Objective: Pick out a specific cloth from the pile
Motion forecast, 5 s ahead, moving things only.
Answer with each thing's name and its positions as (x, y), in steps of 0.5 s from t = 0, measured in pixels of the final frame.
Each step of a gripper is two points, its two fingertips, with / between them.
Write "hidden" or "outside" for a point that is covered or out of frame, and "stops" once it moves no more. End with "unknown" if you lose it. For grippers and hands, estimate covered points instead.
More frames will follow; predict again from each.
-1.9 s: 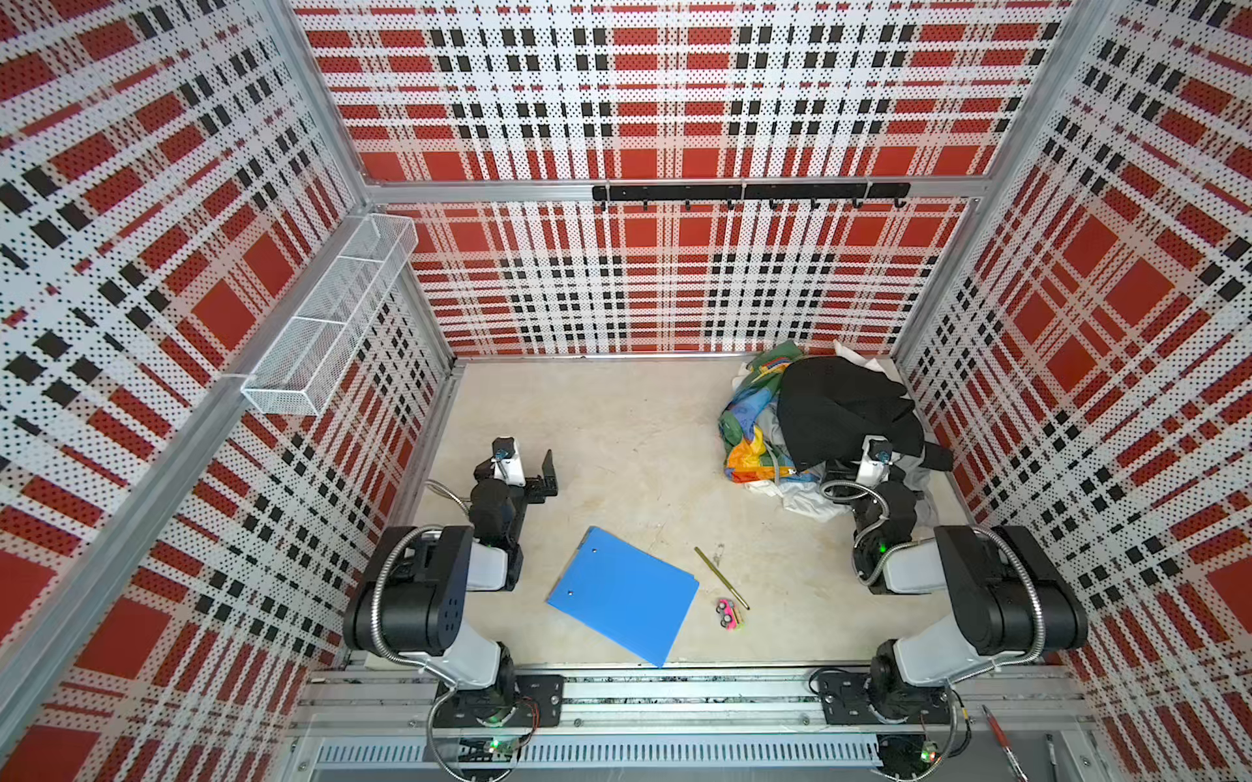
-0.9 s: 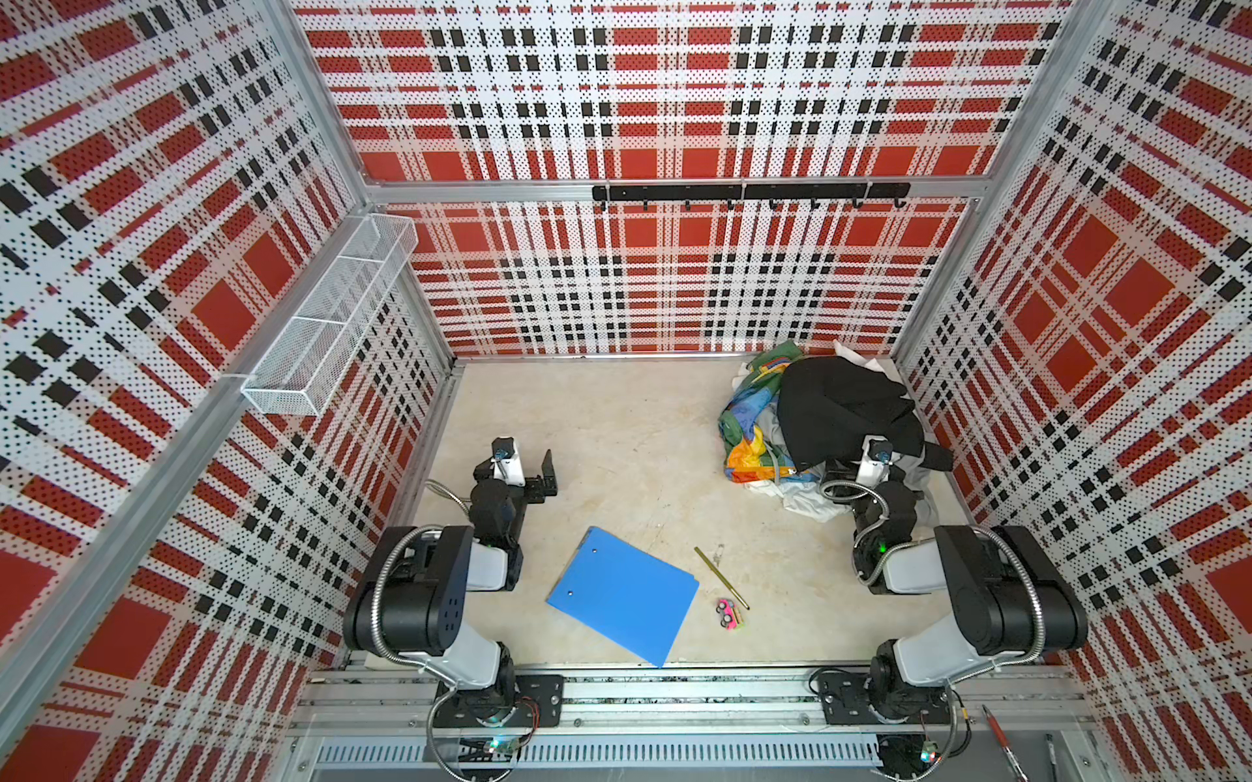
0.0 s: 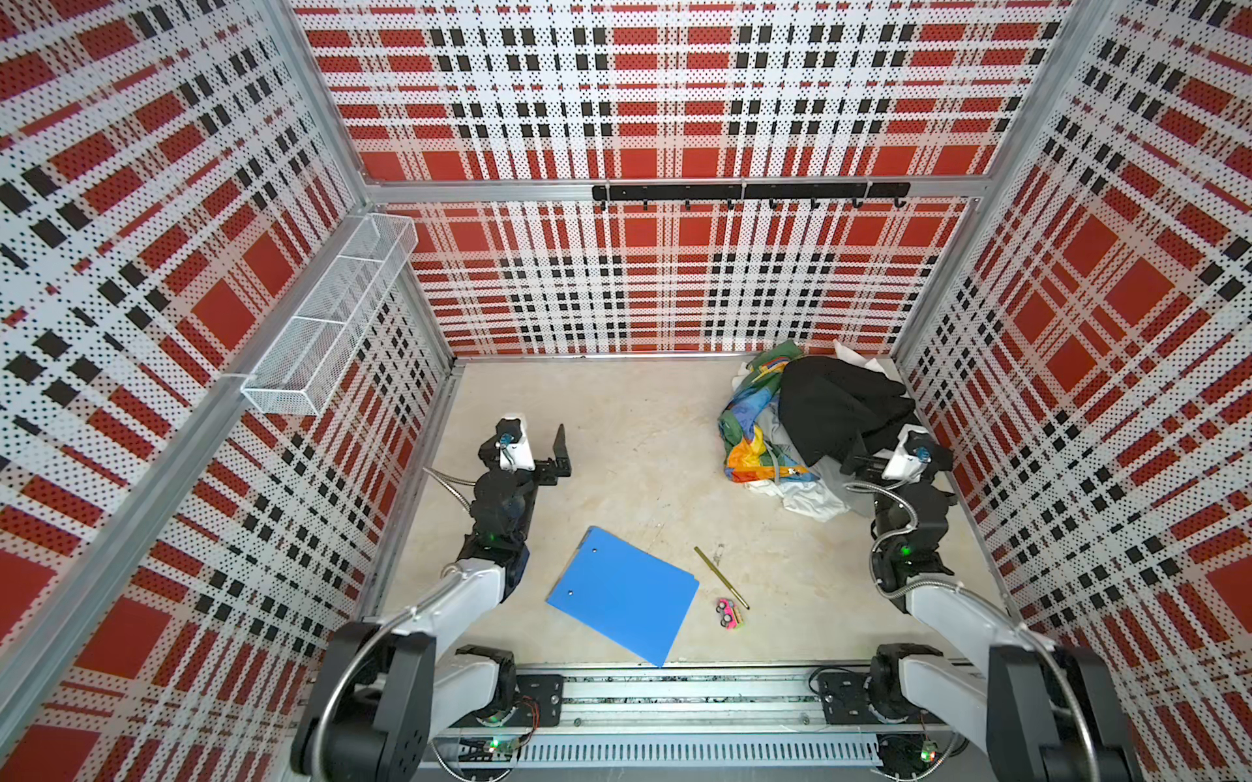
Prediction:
white printed t-shirt: (802, 489) (802, 489) (802, 489) (805, 487) (801, 484) (779, 477) stops
black cloth: (849, 413) (849, 413) (853, 409) (857, 404) (851, 399) (859, 426) (863, 434) (880, 434) stops
gray cloth: (841, 459) (841, 459) (845, 459) (851, 464) (859, 473) (857, 481) (853, 485) (853, 485) (853, 485) (853, 485) hidden
robot's left gripper: (511, 428)/(561, 428) (585, 448)/(627, 451) (589, 470)/(628, 472) (587, 474)/(625, 476) (587, 475)/(625, 477) (598, 481)/(634, 485) (611, 485)/(644, 488) (616, 486)/(649, 489) (614, 482)/(647, 484) (604, 473)/(638, 474) (601, 476)/(635, 477)
robot's right gripper: (855, 432)/(908, 442) (826, 400)/(878, 410) (733, 417)/(780, 411) (763, 435)/(793, 432) (772, 397)/(774, 396) (826, 367)/(828, 367) (823, 428)/(833, 430) (802, 462)/(848, 473) (836, 442)/(888, 459) (761, 425)/(812, 424) (755, 452)/(798, 446)

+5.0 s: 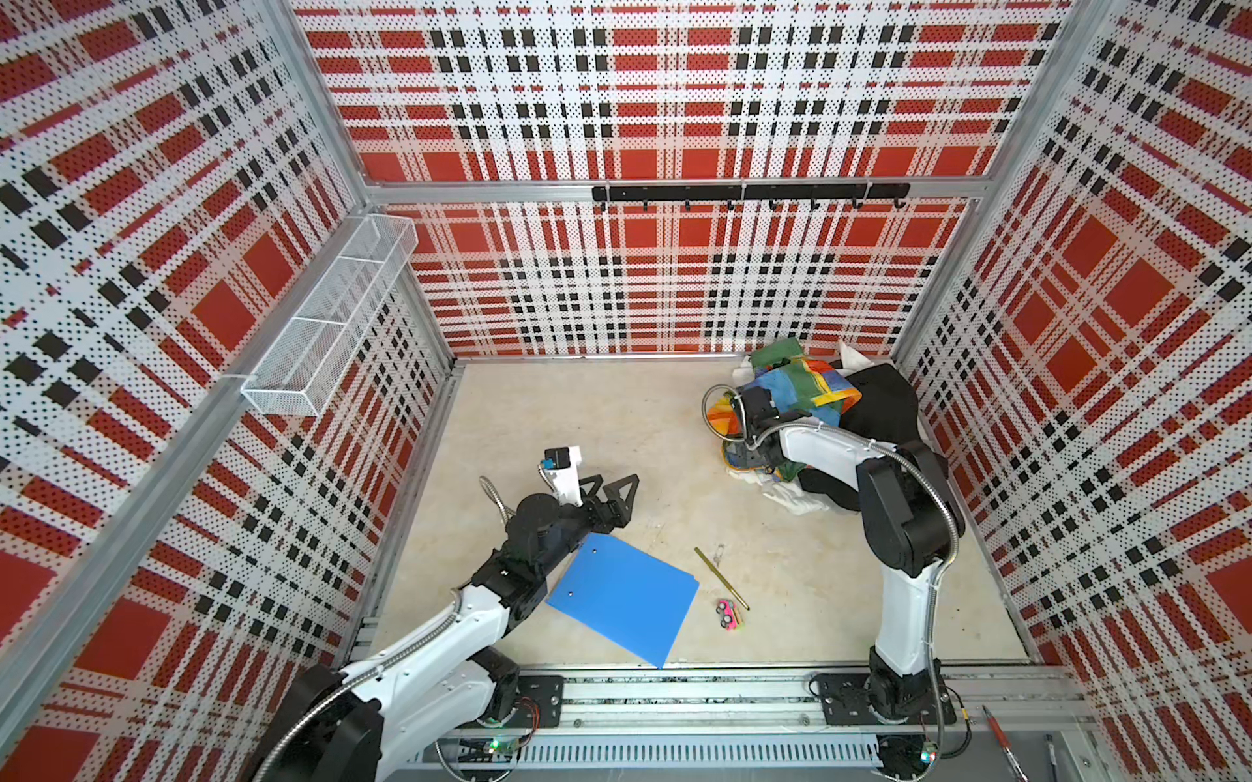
white printed t-shirt: (786, 483) (785, 481) (755, 461) (759, 465) (759, 465) (759, 465) (759, 465) (756, 461) (761, 463) (774, 473) (772, 474)
rainbow striped cloth: (786, 403) (780, 405) (773, 373) (797, 393) (796, 396) (794, 399) (798, 398) (799, 393) (804, 393) (814, 396) (816, 397)
black cloth: (876, 434) (874, 434) (857, 454) (873, 471) (873, 467) (873, 463) (880, 452) (880, 452) (880, 470) (885, 497) (886, 499)
gray cloth: hidden hidden (822, 465) (834, 484) (836, 485) (837, 487) (837, 486) (833, 482) (826, 486) (819, 495) (815, 497)
robot's left gripper: (601, 476)/(635, 477) (601, 478)/(635, 479) (607, 482)/(640, 484) (615, 486)/(649, 488) (618, 484)/(653, 485) (667, 458)/(693, 457) (686, 471)/(716, 470) (663, 476)/(700, 475) (662, 475)/(699, 474) (664, 476)/(701, 479) (664, 477)/(698, 484)
robot's right gripper: (754, 452)/(798, 446) (770, 445)/(773, 445) (813, 374)/(816, 375) (836, 435)/(846, 438) (844, 416)/(893, 432) (815, 426)/(865, 435) (774, 466)/(820, 466) (793, 461)/(796, 461) (800, 387)/(804, 388) (837, 454)/(842, 456) (822, 434)/(859, 449)

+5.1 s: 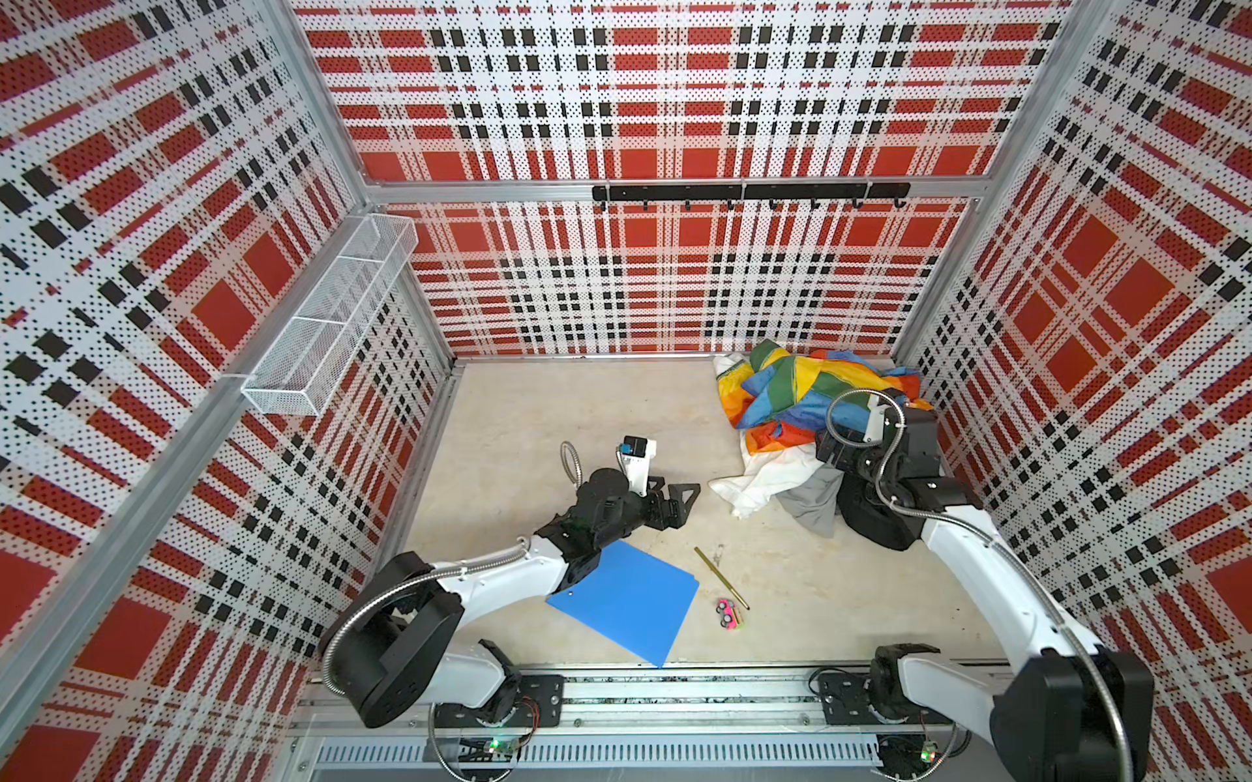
white printed t-shirt: (771, 473) (771, 475) (780, 469) (790, 469) (785, 468) (782, 440) (795, 419) (802, 404) (806, 388) (810, 362) (815, 378)
robot's left gripper: (666, 480)/(699, 488) (657, 487)/(694, 497) (620, 503)/(655, 512) (622, 511)/(656, 519) (624, 510)/(658, 519) (632, 514)/(666, 525) (633, 511)/(668, 523) (639, 509)/(673, 520) (638, 497)/(670, 507) stops
robot's right gripper: (819, 432)/(860, 447) (759, 473)/(790, 471) (738, 498)/(761, 496) (740, 508)/(756, 507) (754, 492)/(755, 492) (775, 438)/(776, 438) (814, 367)/(815, 367) (821, 328)/(822, 328) (829, 310)/(830, 310) (849, 270)/(850, 270) (908, 231)/(910, 231)

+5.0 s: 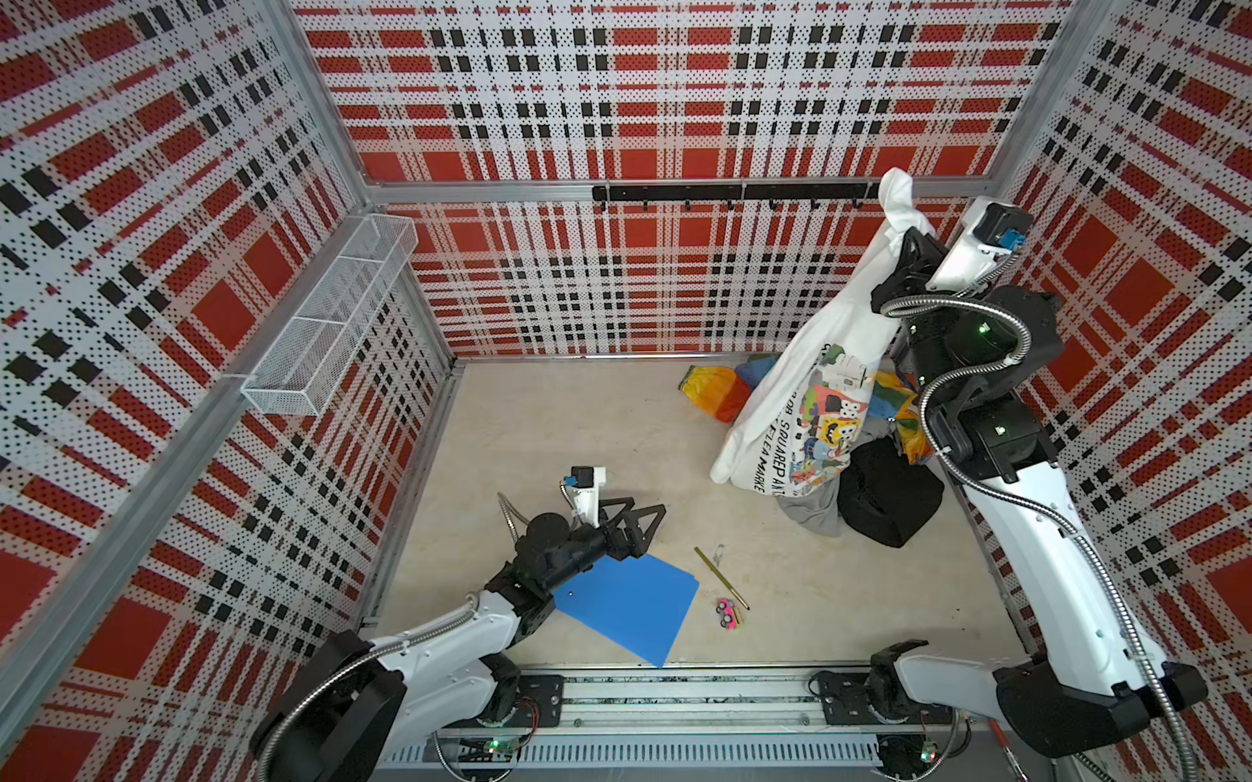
white printed t-shirt: (816, 379) (831, 375) (864, 348) (867, 336) (794, 331) (726, 336) (693, 336) (702, 358) (675, 353) (673, 389) (674, 419)
robot's left gripper: (634, 499)/(663, 508) (633, 499)/(662, 509) (626, 494)/(655, 503) (611, 490)/(640, 499) (583, 490)/(612, 497) (563, 500)/(595, 505) (573, 506)/(604, 509) (580, 505)/(609, 509) (589, 504)/(621, 510) (600, 500)/(636, 509) (599, 494)/(636, 503)
robot's right gripper: (914, 231)/(915, 231) (945, 217)/(946, 218) (997, 130)/(998, 131) (976, 73)/(978, 73) (867, 50)/(869, 50) (738, 87)/(740, 87) (733, 84)/(734, 84) (714, 107)/(716, 106) (681, 117)/(682, 117) (688, 137)/(689, 137) (643, 241)/(644, 240)

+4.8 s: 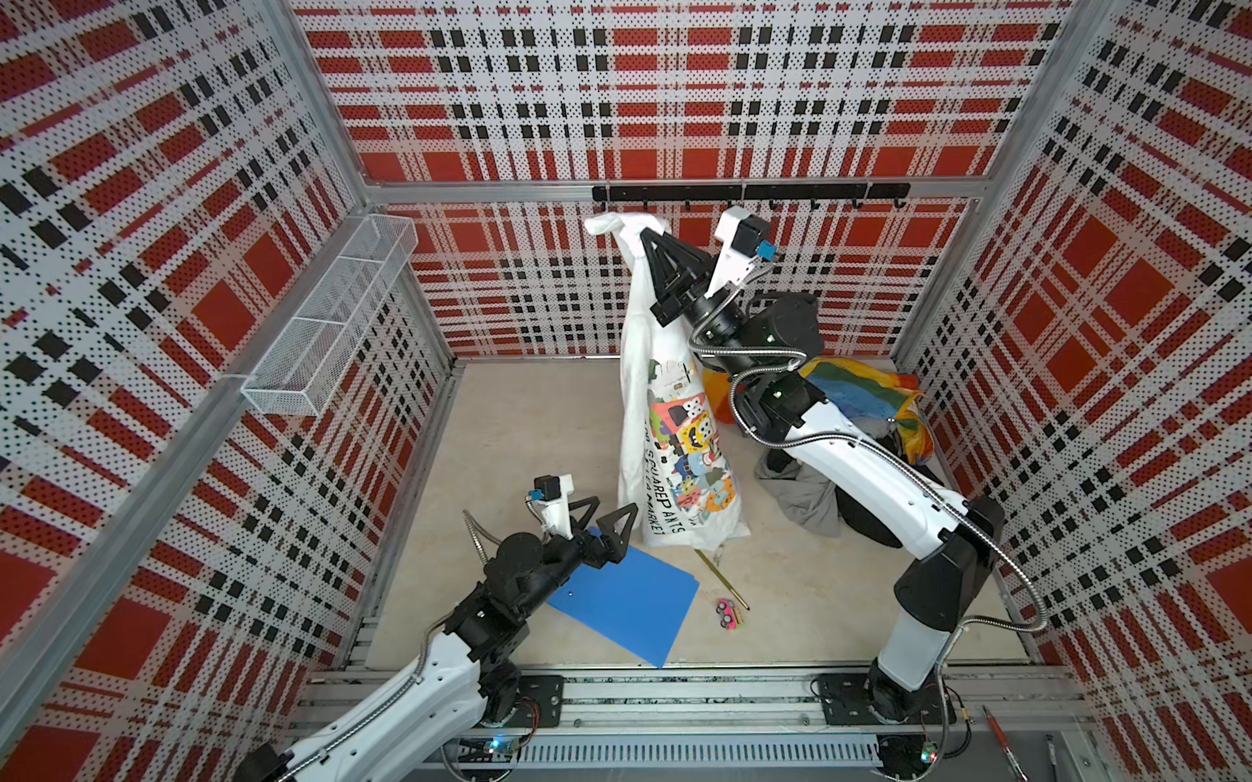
white printed t-shirt: (675, 414) (673, 426) (671, 455) (668, 479) (668, 472) (651, 434) (592, 389) (514, 367) (512, 377) (569, 395) (564, 421)
robot's left gripper: (599, 498)/(635, 506) (584, 431)/(625, 442) (611, 361)/(651, 385) (628, 363)/(655, 379) (645, 348)/(646, 348) (613, 279)/(614, 279) (532, 217)/(533, 217) (424, 196)/(425, 196) (471, 188)/(472, 188) (563, 250)/(564, 250) (534, 337)/(535, 337)
robot's right gripper: (648, 227)/(650, 227) (645, 245)/(646, 245) (644, 295)/(645, 294) (634, 350)/(635, 350) (631, 361)/(646, 349) (678, 372)/(712, 342) (735, 426)/(779, 396) (746, 458)/(788, 429) (744, 468)/(785, 440) (753, 469)/(794, 442) (736, 472)/(777, 447)

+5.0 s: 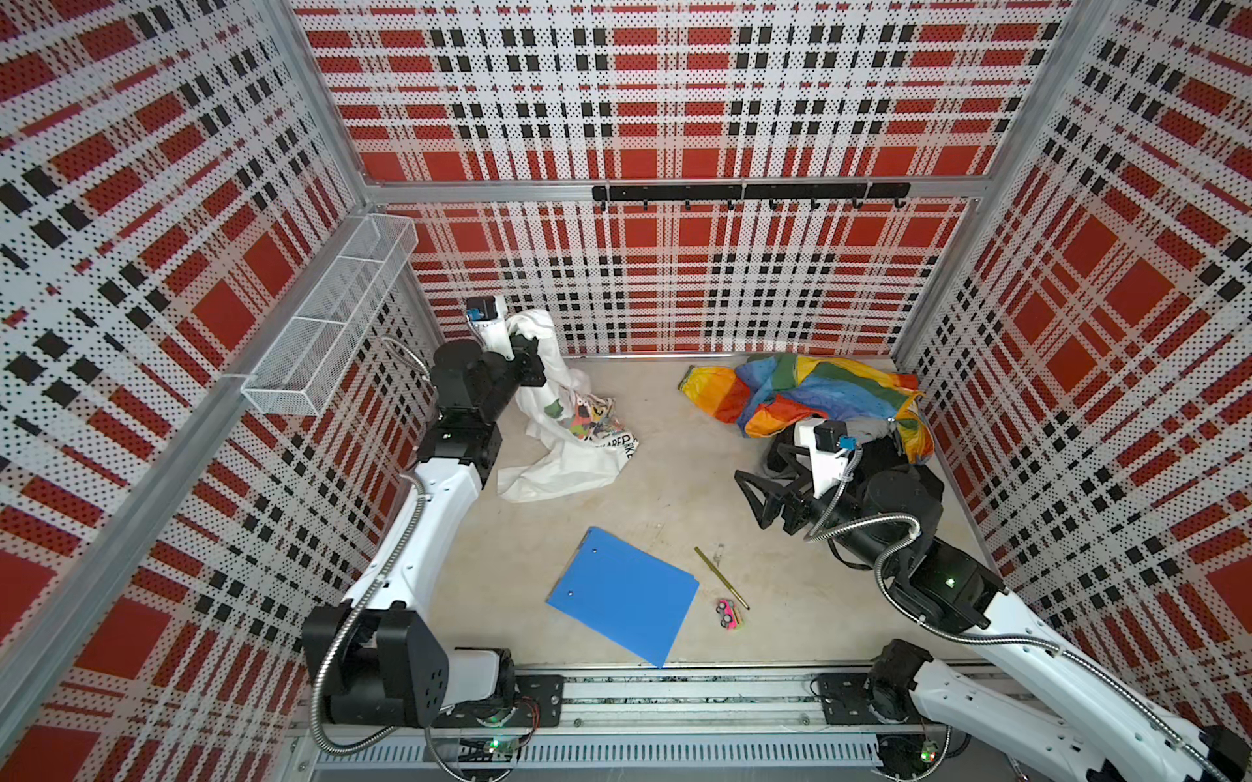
white printed t-shirt: (563, 420) (566, 434) (568, 443) (565, 448) (558, 449) (559, 446) stops
robot's left gripper: (534, 330)/(535, 330) (590, 350)/(591, 350) (555, 388)/(557, 388) (590, 437)/(597, 435) (554, 429)/(589, 418) (497, 488)/(539, 466) (520, 494)/(537, 483) (514, 481)/(551, 460) (518, 415)/(561, 400) (568, 434)/(590, 430) (566, 428)/(589, 423)

